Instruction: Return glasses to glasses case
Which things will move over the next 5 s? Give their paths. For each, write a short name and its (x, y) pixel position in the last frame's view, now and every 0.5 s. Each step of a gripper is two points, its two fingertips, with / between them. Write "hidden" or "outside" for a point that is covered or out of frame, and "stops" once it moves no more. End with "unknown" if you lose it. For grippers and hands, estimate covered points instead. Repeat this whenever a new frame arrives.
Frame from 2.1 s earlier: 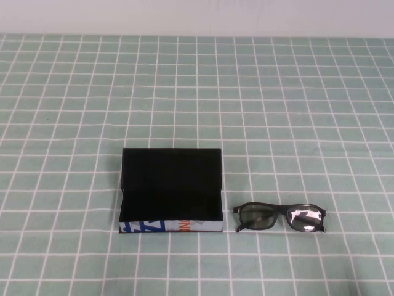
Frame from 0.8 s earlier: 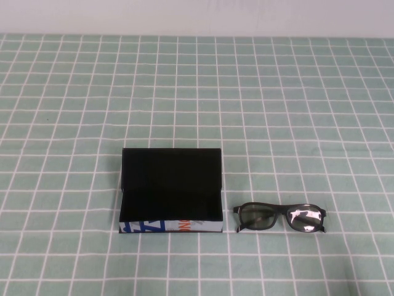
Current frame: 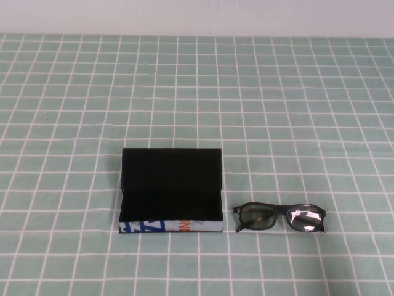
black sunglasses: (280, 217) (280, 217) (280, 217) (280, 217) (280, 217) (280, 217) (280, 217) (280, 217) (280, 217) (280, 217) (279, 202)
robot's left gripper: outside outside outside outside outside (12, 155)/(12, 155) (13, 165)/(13, 165) stops
robot's right gripper: outside outside outside outside outside (332, 166)/(332, 166) (283, 204)/(285, 194) (280, 211)/(283, 191) (278, 218)/(281, 201) (278, 211)/(279, 208) (279, 205)/(280, 204)

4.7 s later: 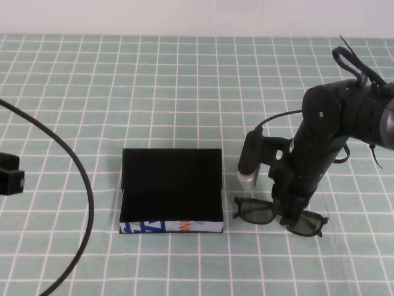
black sunglasses: (281, 216) (278, 193) (227, 183) (186, 181) (180, 199) (173, 201) (172, 205) (173, 211) (173, 213) (173, 213) (172, 210)
black glasses case: (172, 191) (172, 191) (172, 191) (172, 191) (172, 191) (172, 191) (172, 191) (173, 194) (173, 196) stops
robot's left gripper: (13, 166)/(13, 166) (13, 166)/(13, 166) (13, 168)/(13, 168) (13, 168)/(13, 168) (14, 168)/(14, 168) (14, 168)/(14, 168) (14, 169)/(14, 169) (28, 181)/(28, 181) (139, 232)/(139, 232) (165, 231)/(165, 231) (163, 225)/(163, 225)
robot's right gripper: (279, 211)/(279, 209) (275, 191)/(275, 190) (238, 148)/(238, 147) (184, 184)/(184, 183) (180, 196)/(180, 195) (173, 200)/(173, 199) (171, 199)/(171, 195) (164, 179)/(166, 173) (191, 116)/(191, 116) (194, 119)/(194, 119) (193, 146)/(193, 146)

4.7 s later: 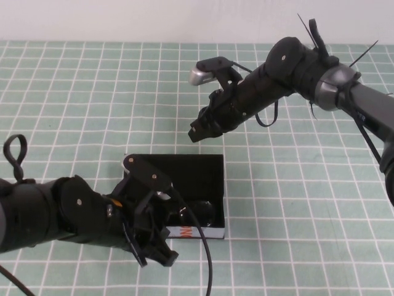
black sunglasses: (173, 213) (172, 208) (171, 203) hidden hidden hidden hidden hidden hidden hidden hidden
robot's left gripper: (164, 229)/(164, 229) (163, 224)/(163, 224) (163, 221)/(163, 221) (166, 219)/(166, 219) (92, 131)/(92, 131) outside (17, 225)/(17, 225) outside outside outside outside
robot's right gripper: (192, 130)/(192, 129) (188, 151)/(188, 151) (171, 174)/(171, 174) (180, 179)/(180, 179) (193, 65)/(193, 65) outside outside outside outside stops

